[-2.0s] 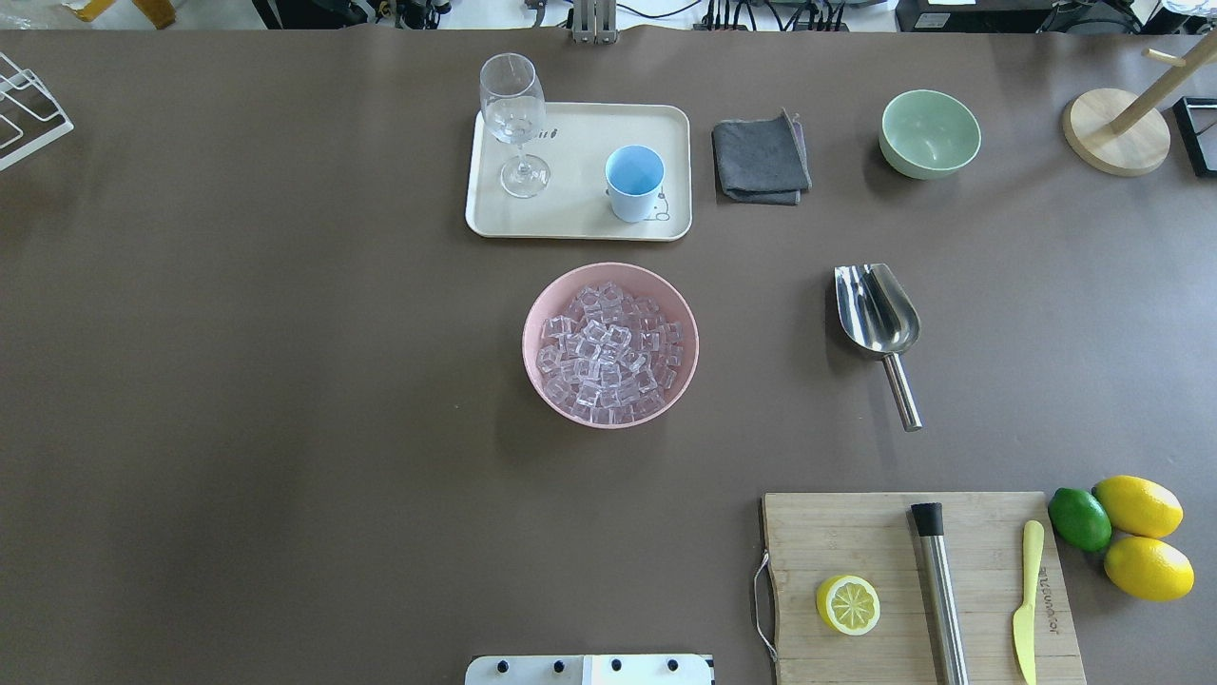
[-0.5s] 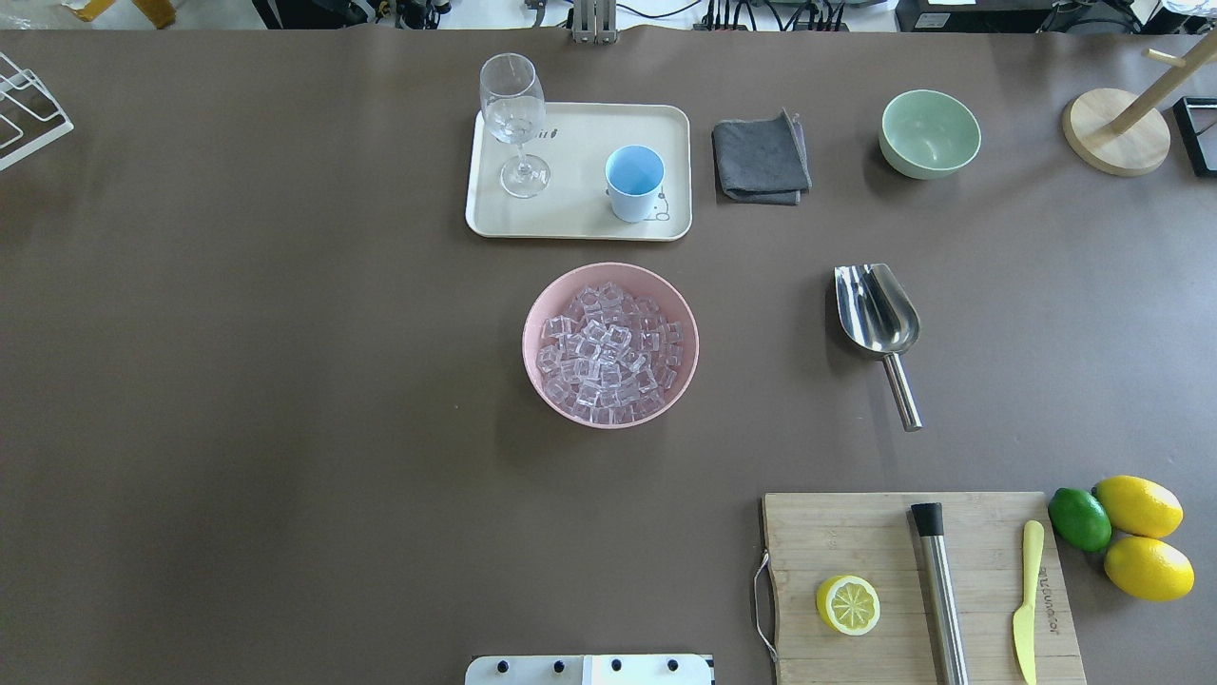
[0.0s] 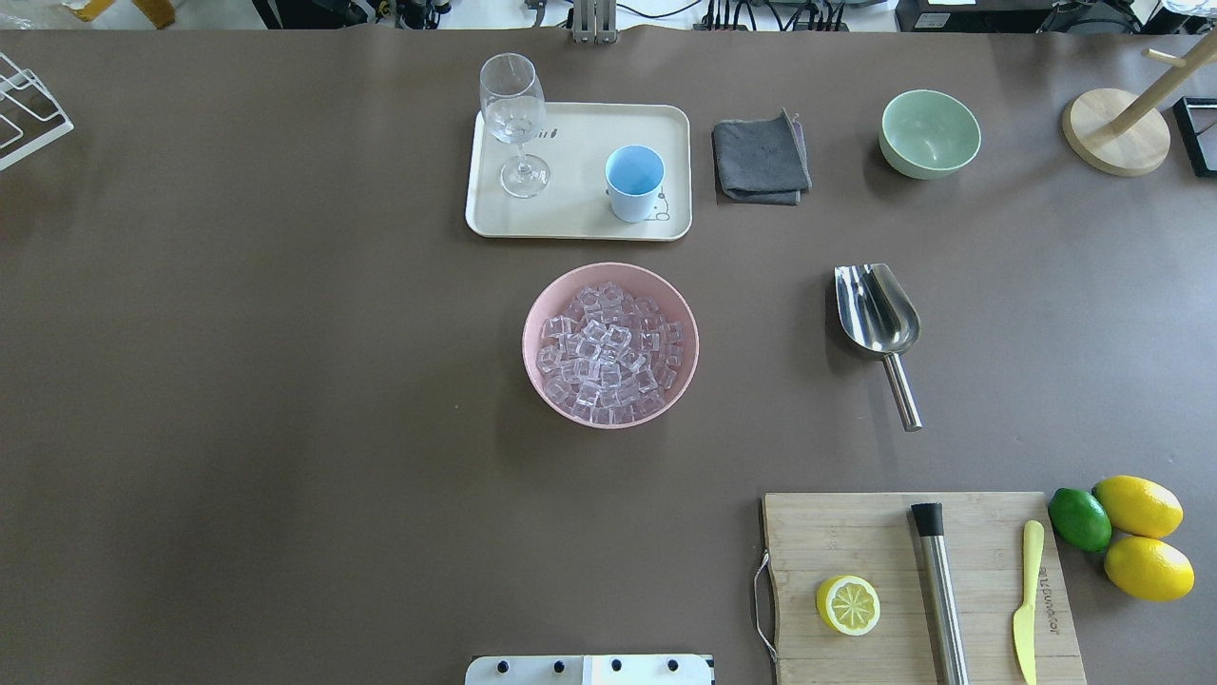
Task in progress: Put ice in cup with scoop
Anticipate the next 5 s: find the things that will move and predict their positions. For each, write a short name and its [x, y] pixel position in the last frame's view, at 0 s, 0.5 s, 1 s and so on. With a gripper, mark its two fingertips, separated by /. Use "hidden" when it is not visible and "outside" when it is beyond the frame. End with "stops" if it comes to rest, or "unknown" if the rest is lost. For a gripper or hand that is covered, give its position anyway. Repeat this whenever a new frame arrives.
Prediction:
robot's left gripper: outside outside outside [53, 222]/[76, 273] [186, 244]/[197, 305] [282, 283]/[285, 351] [354, 291]/[354, 360] [408, 310]/[405, 379] [421, 314]/[417, 380] [439, 308]/[435, 374] [454, 312]/[451, 380]
robot's right gripper: outside [1124, 298]/[1202, 294] [1016, 346]/[1092, 341] [920, 378]/[995, 371] [896, 391]/[969, 382] [887, 400]/[959, 390] [879, 401]/[947, 390] [877, 402]/[939, 394] [875, 400]/[937, 395] [872, 402]/[929, 398] [882, 403]/[901, 402]

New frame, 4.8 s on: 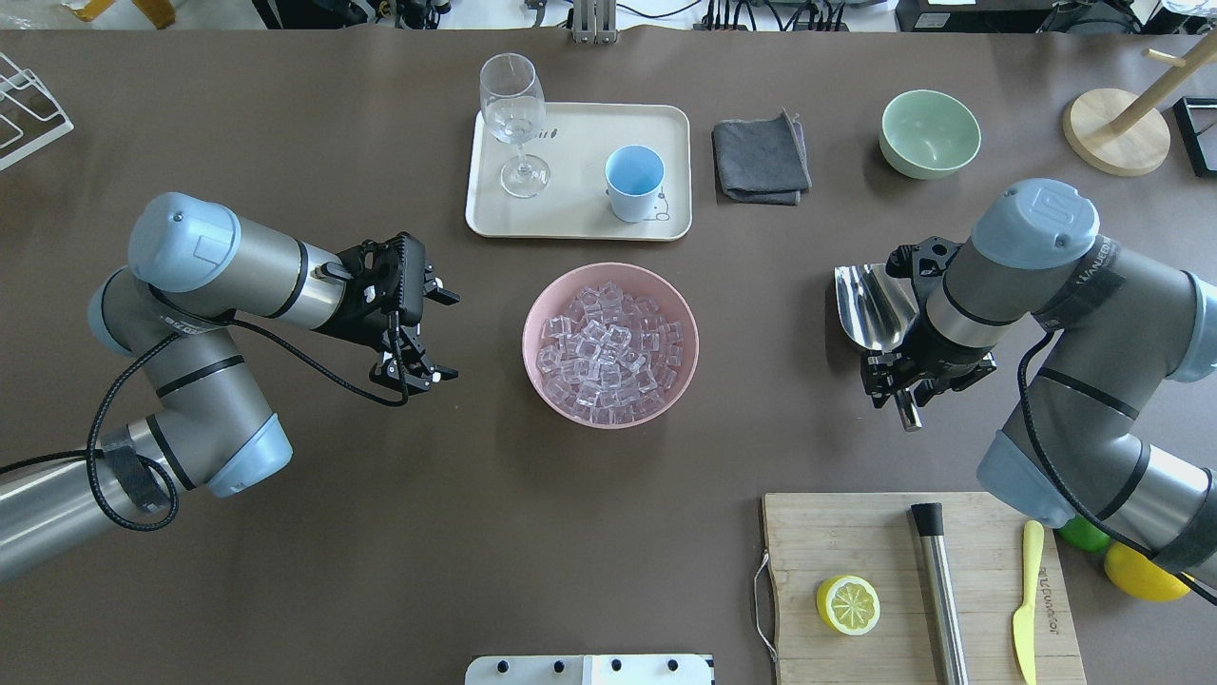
metal ice scoop: [880, 329] [880, 331] [889, 305] [913, 251] [940, 213] [922, 221] [930, 227] [913, 241] [772, 310] [719, 344] [700, 358]
robot's left gripper: [449, 308]/[447, 375] [455, 313]/[452, 380] [482, 317]/[480, 383] stops
robot's right gripper: [873, 402]/[914, 400] [884, 404]/[900, 403] [884, 401]/[901, 399] [946, 327]/[960, 320] [987, 287]/[1000, 278] [996, 287]/[1007, 275] [1037, 293]/[1048, 279] [1024, 303]/[1034, 287] [875, 367]/[884, 350] [803, 424]/[816, 409] [781, 424]/[796, 412]

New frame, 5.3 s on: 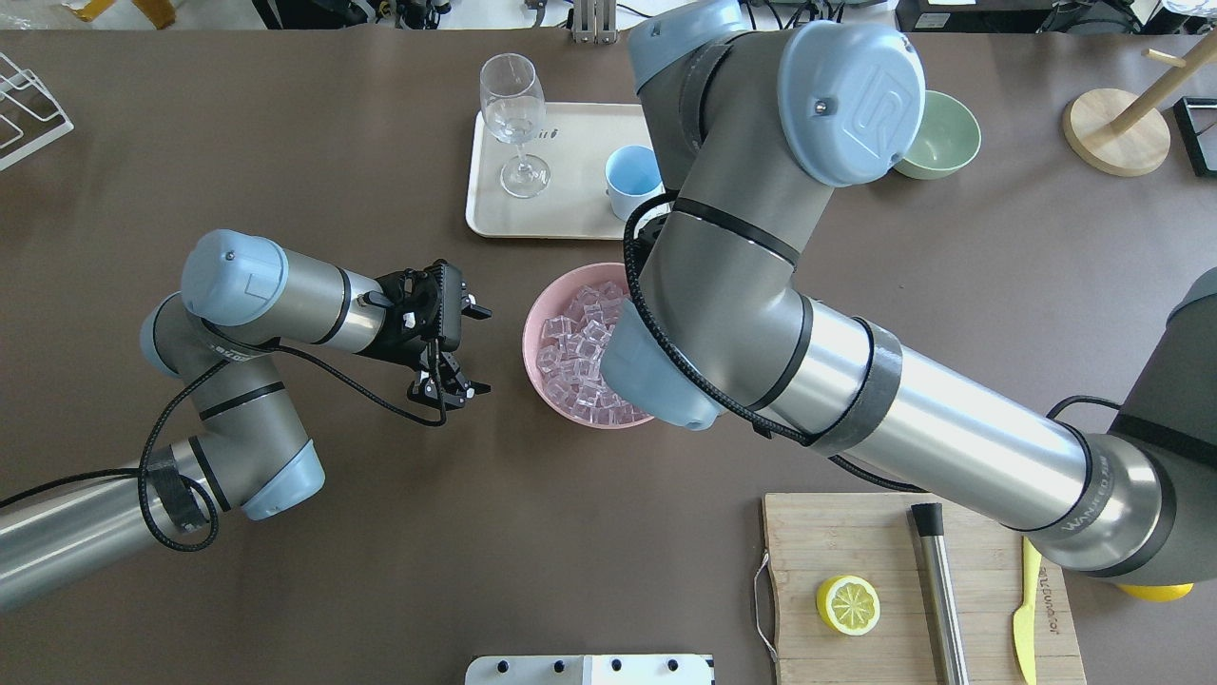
robot's right gripper: [766, 435]/[782, 423] [733, 447]/[749, 434] [735, 452]/[750, 440] [728, 449]/[743, 436] [719, 447]/[734, 435] [713, 438]/[727, 426] [713, 425]/[725, 412] [725, 417]/[734, 402] stops

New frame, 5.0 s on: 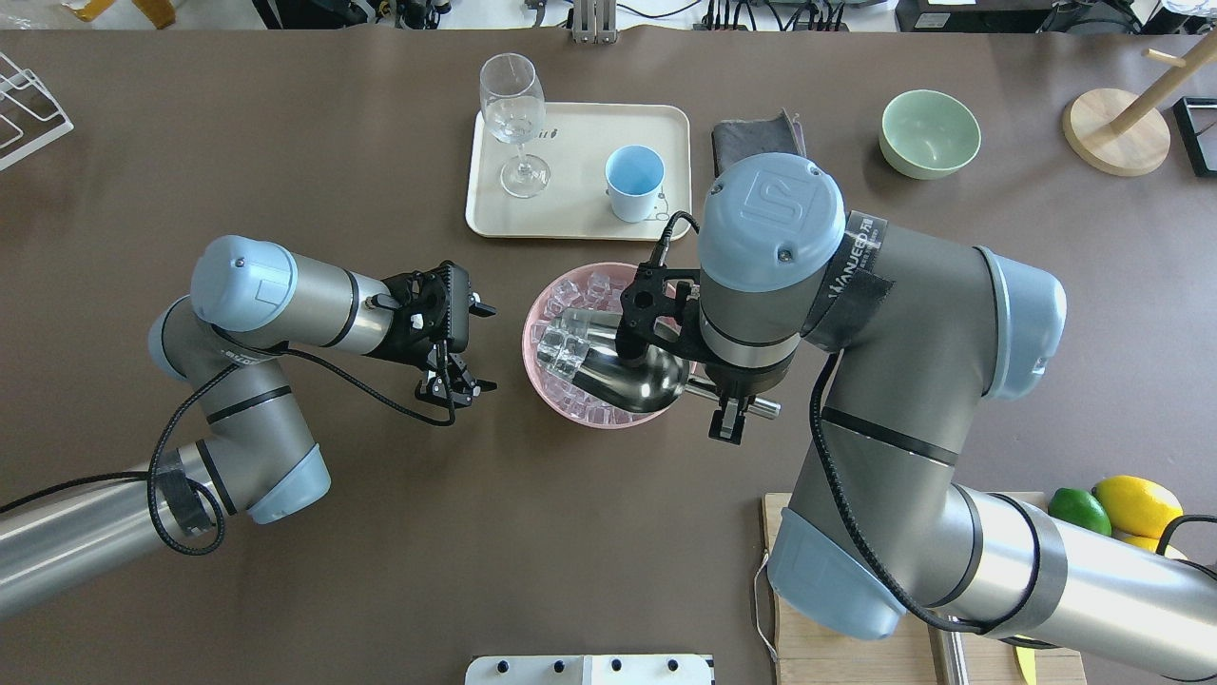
metal ice scoop: [641, 367] [630, 346] [634, 328] [646, 304] [694, 272] [751, 258] [779, 262] [764, 258] [715, 241] [666, 223] [645, 212]
robot's left gripper: [485, 320]/[485, 387] [477, 313]/[477, 380] [426, 293]/[426, 360] [266, 248]/[273, 316] [74, 224]/[96, 289] outside outside outside outside stops
robot's right gripper: [731, 412]/[735, 395] [717, 412]/[724, 394] [708, 390]/[715, 374] [714, 383]/[723, 367] [738, 362]/[752, 352] [769, 367]/[785, 361] [783, 367]/[802, 368] [773, 364]/[792, 364] [721, 349]/[740, 348] [669, 319]/[688, 320] [632, 273]/[651, 276]

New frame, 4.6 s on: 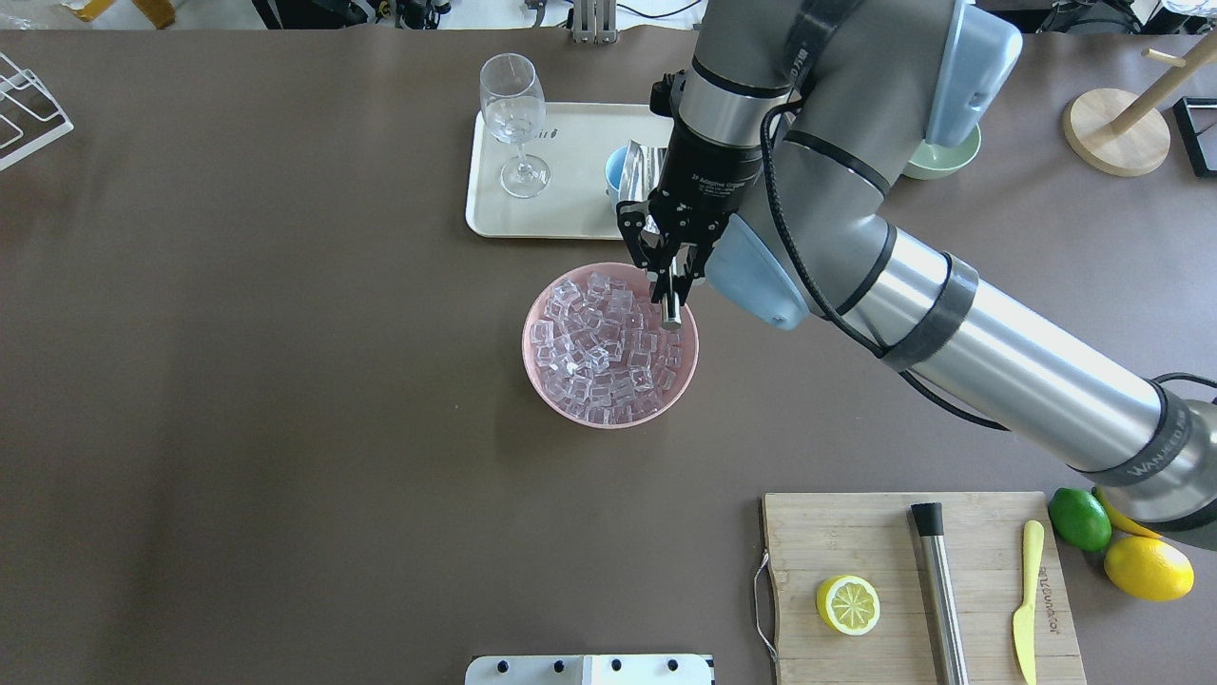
metal ice scoop: [654, 219] [642, 210] [636, 205] [631, 200] [627, 193] [622, 186] [621, 184] [626, 189] [645, 203] [730, 246] [795, 300]
robot's right gripper: [656, 301]/[675, 303] [633, 274]/[651, 278] [623, 281]/[642, 286] [601, 265]/[620, 272] [596, 235]/[615, 245] [595, 233]/[614, 243] [598, 239]/[617, 249] [602, 243]/[621, 253] [623, 262]/[641, 271] [715, 319]/[734, 325] [802, 381]/[820, 384]

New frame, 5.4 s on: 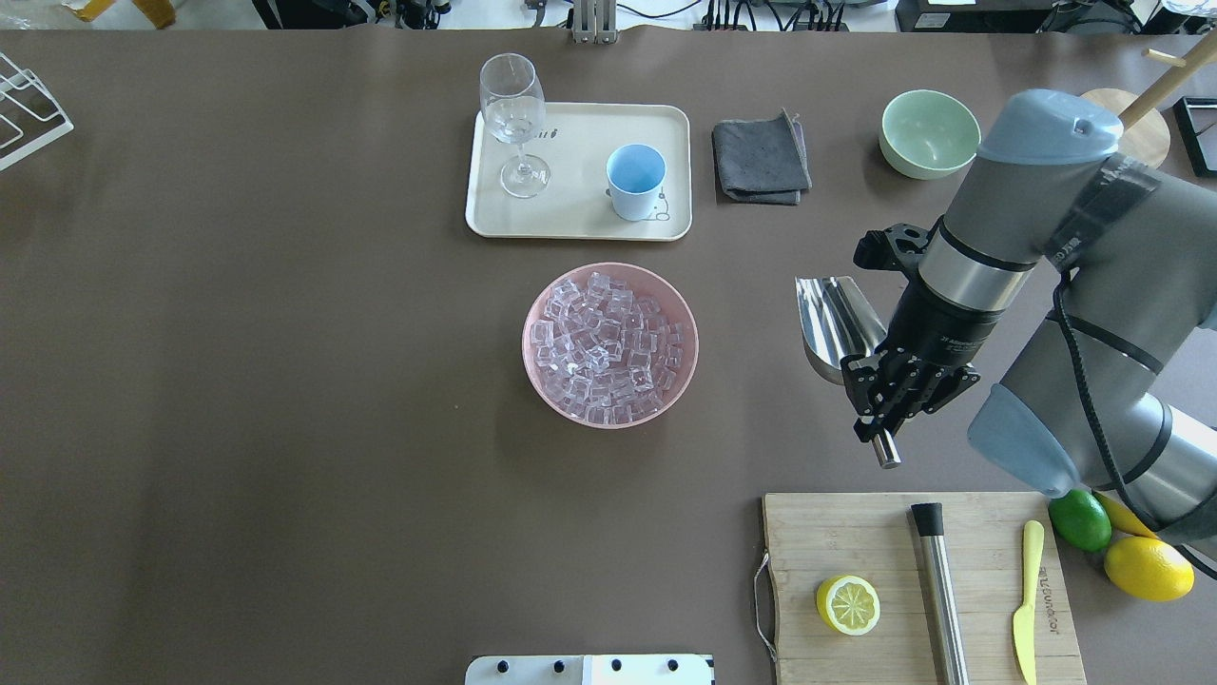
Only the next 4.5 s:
metal ice scoop: [846, 350] [871, 355] [879, 344] stops
robot's right gripper: [856, 435]/[873, 435] [884, 443]/[901, 442] [888, 427]/[904, 427] [879, 416]/[895, 416] [876, 415]/[892, 416] [876, 419]/[892, 420] [869, 420]/[901, 421] [852, 413]/[920, 417] [846, 408]/[915, 411] [876, 377]/[946, 376]

